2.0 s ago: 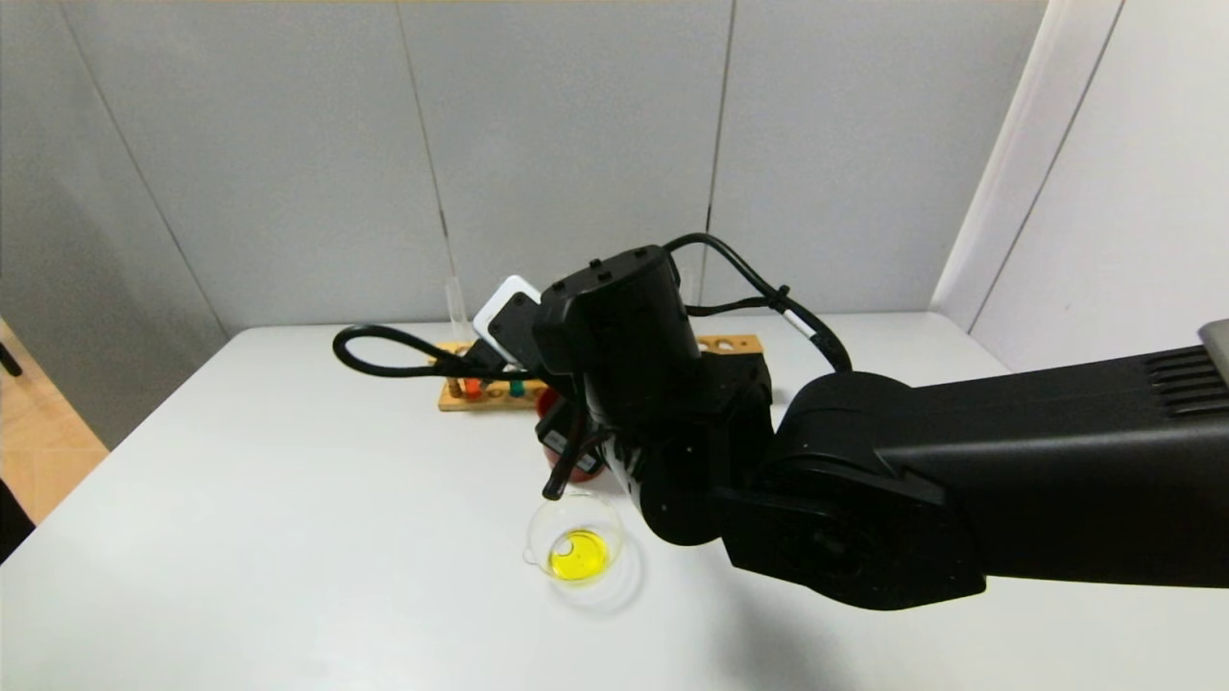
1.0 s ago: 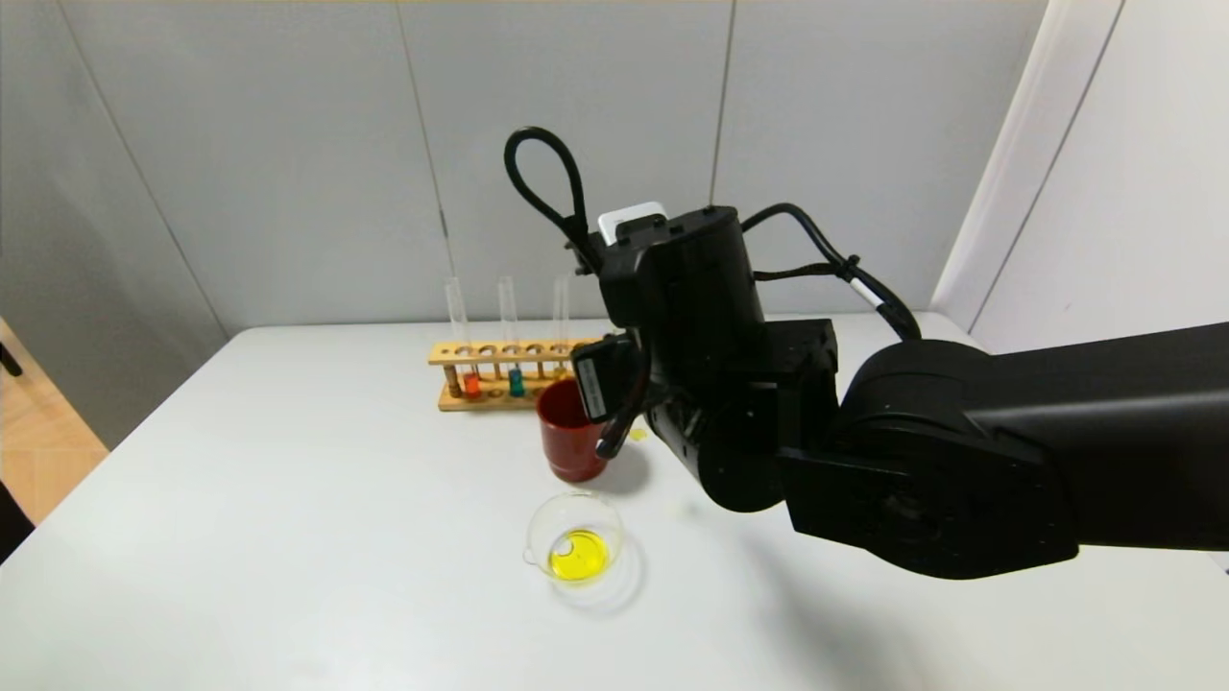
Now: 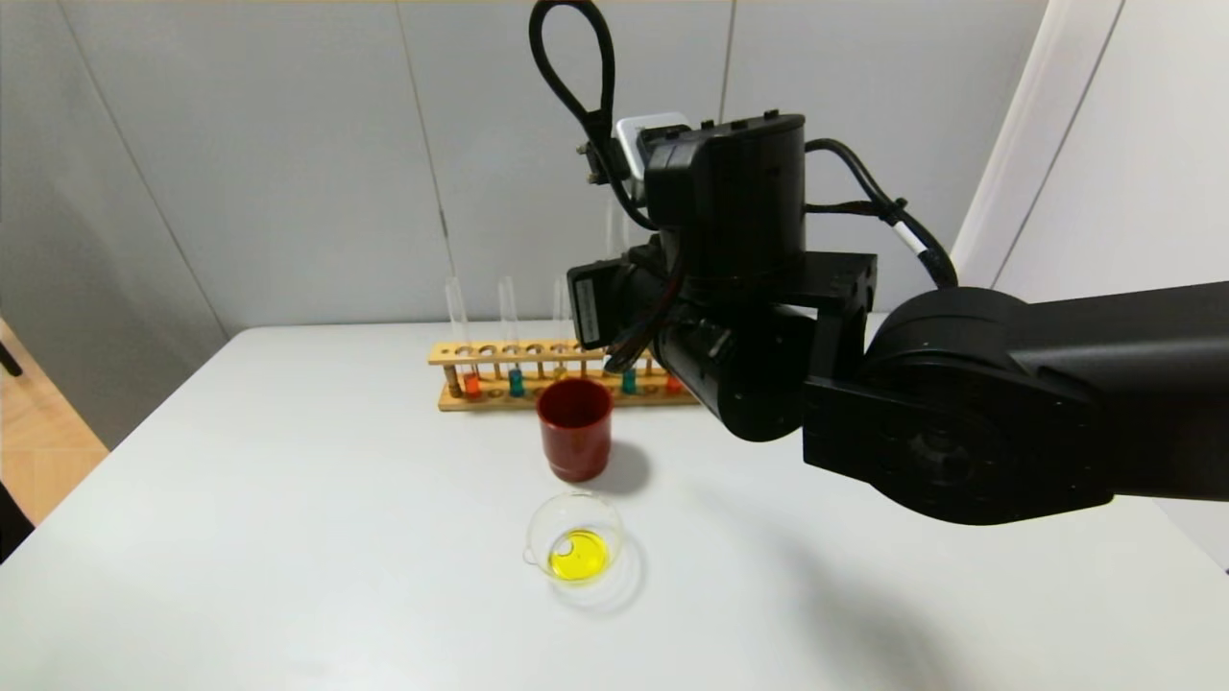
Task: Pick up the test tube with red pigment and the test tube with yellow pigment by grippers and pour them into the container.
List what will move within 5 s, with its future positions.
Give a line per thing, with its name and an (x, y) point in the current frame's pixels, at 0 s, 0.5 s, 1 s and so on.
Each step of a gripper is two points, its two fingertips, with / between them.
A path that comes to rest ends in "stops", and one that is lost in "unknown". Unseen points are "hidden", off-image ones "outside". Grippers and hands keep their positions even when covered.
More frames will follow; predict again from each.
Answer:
test tube with yellow pigment: (614, 288) (591, 310) (580, 335) (578, 349) (578, 357) (578, 367) (578, 378) (578, 383) (580, 391) (581, 398) (592, 406)
black robot gripper: (599, 284)/(628, 280) (577, 306)/(604, 303) (567, 331)/(594, 327) (565, 345)/(592, 340) (565, 354)/(592, 348) (565, 363)/(592, 358) (566, 374)/(592, 368) (566, 380)/(592, 374) (568, 388)/(593, 383) (568, 396)/(595, 390) (538, 406)/(617, 386)

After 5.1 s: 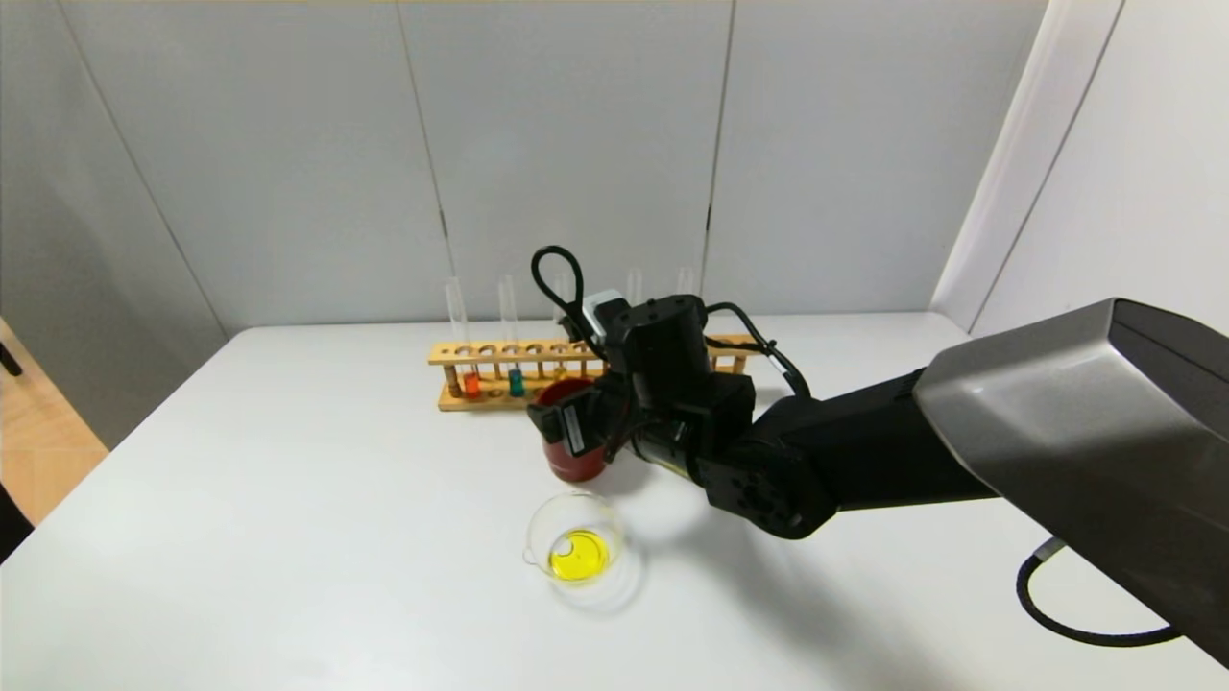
black robot gripper: (528, 409)/(624, 384) (525, 365)/(625, 346) (540, 317)/(643, 299) (590, 287)/(692, 280) (646, 294)/(747, 289) (672, 310)/(772, 308) (675, 305)/(777, 303) (691, 296)/(792, 294) (716, 286)/(816, 286) (710, 285)/(806, 285) (704, 284)/(796, 284)

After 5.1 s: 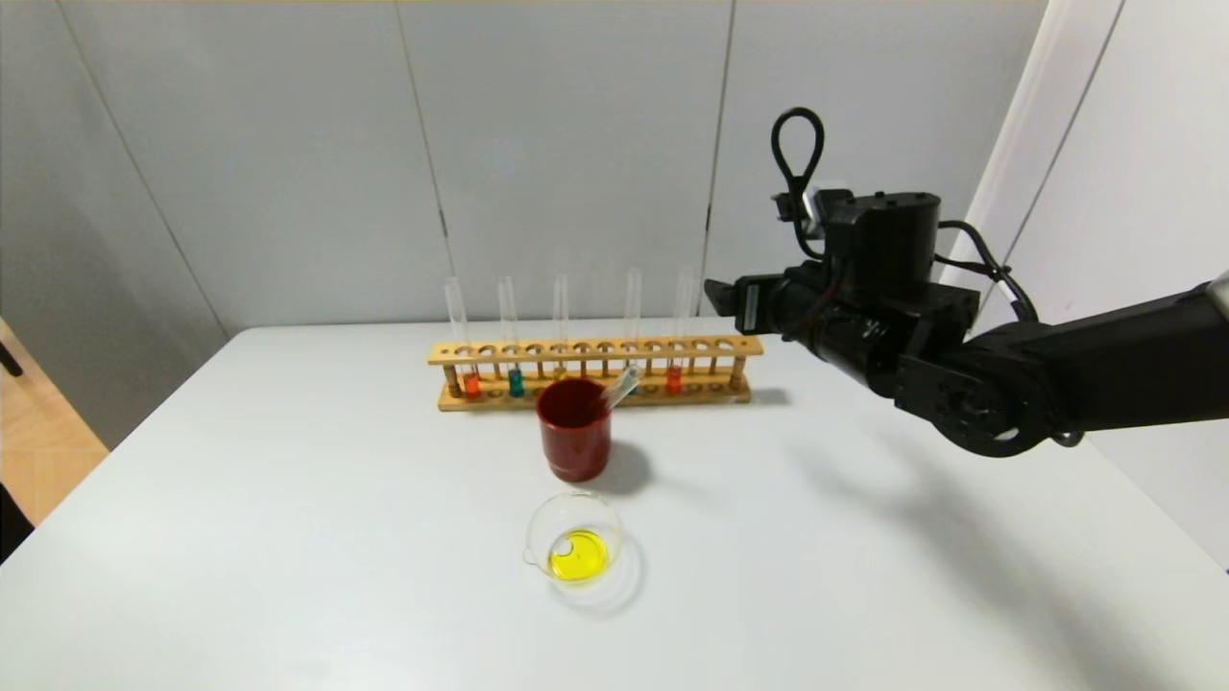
test tube with red pigment: (680, 332) (680, 332) (680, 332) (680, 332) (680, 332) (680, 332) (681, 331) (682, 330) (682, 329) (682, 316) (697, 282)
black robot gripper: (703, 284)/(793, 284) (685, 292)/(769, 290) (670, 294)/(751, 292) (661, 297)/(739, 295) (654, 305)/(729, 302) (655, 311)/(719, 308) (661, 314)/(708, 311) (668, 318)/(697, 315) (670, 317)/(693, 315) (672, 303)/(695, 301) (688, 267)/(712, 266)

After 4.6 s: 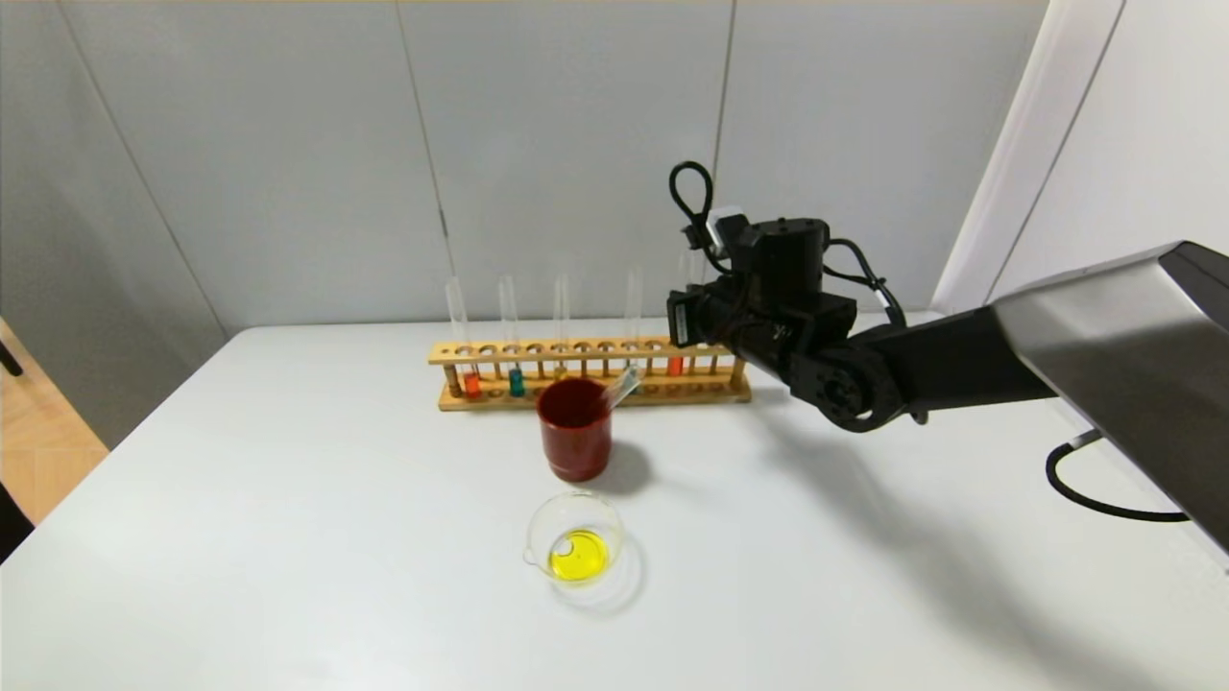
test tube with red pigment: (682, 313) (701, 275) (721, 238) (740, 220) (757, 232) (761, 297) (756, 380) (723, 420) (694, 436) (686, 450) (688, 461)
black robot gripper: (672, 299)/(695, 298) (692, 259)/(716, 258) (711, 220)/(736, 220) (729, 198)/(757, 196) (744, 210)/(773, 202) (746, 277)/(775, 264) (737, 365)/(763, 345) (703, 414)/(727, 392) (672, 437)/(694, 414) (657, 444)/(674, 421) (653, 461)/(668, 436)

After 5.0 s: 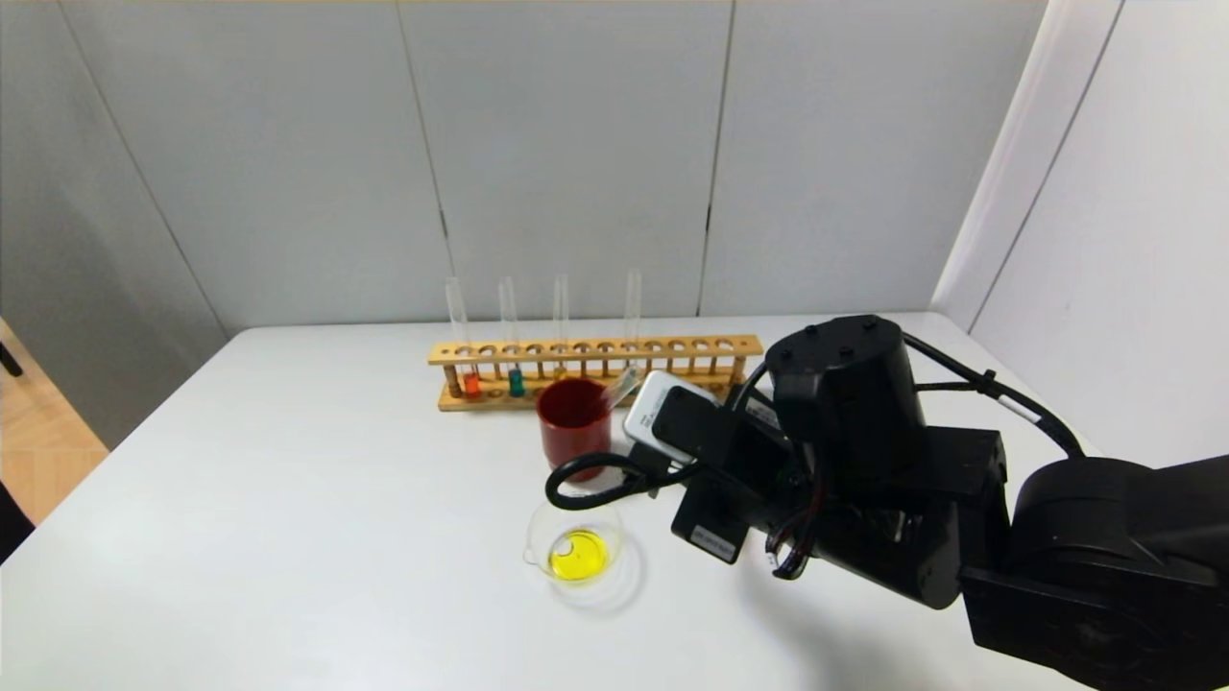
test tube with red pigment: (688, 461) (691, 470) (690, 467) (689, 464) (687, 460) (679, 456) (670, 456) (664, 456) stops
black robot gripper: (653, 461)/(668, 436) (653, 477)/(665, 450) (651, 476)/(659, 448) (649, 474)/(654, 444) (647, 472)/(648, 441) (642, 474)/(642, 443) (638, 477)/(634, 446) (636, 478)/(629, 447) stops

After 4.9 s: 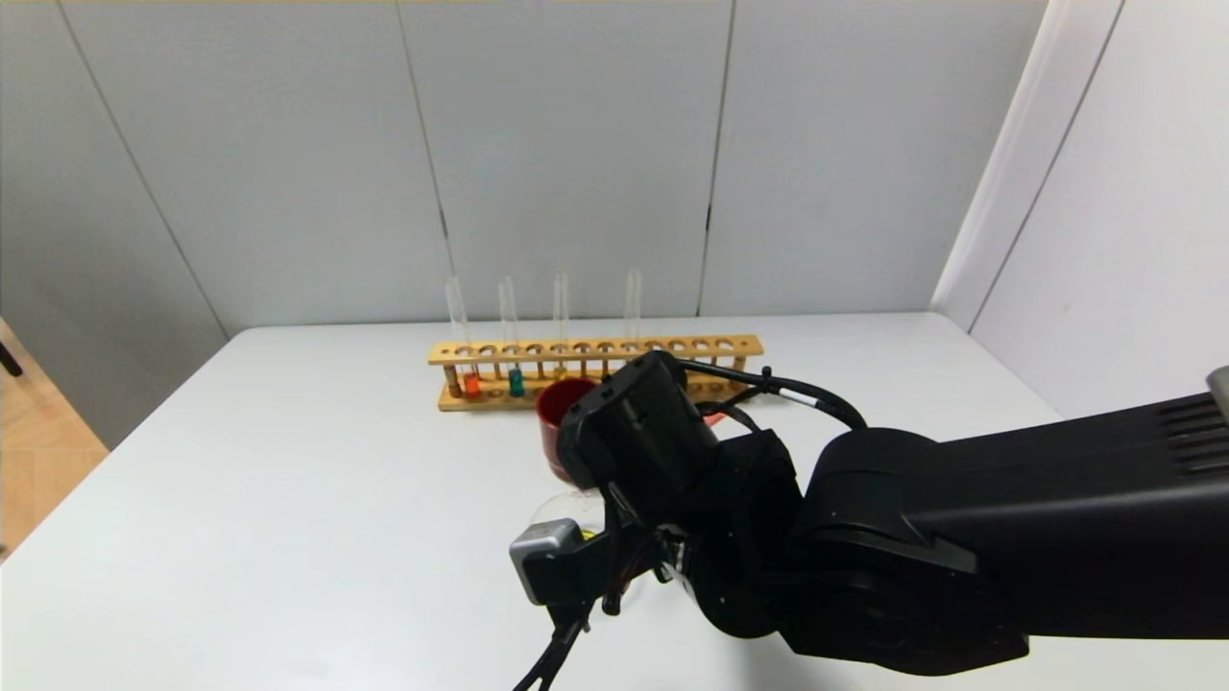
test tube with red pigment: (655, 453) (655, 452) (655, 450) (655, 448) (656, 442) (656, 437) (653, 435) (650, 434) stops

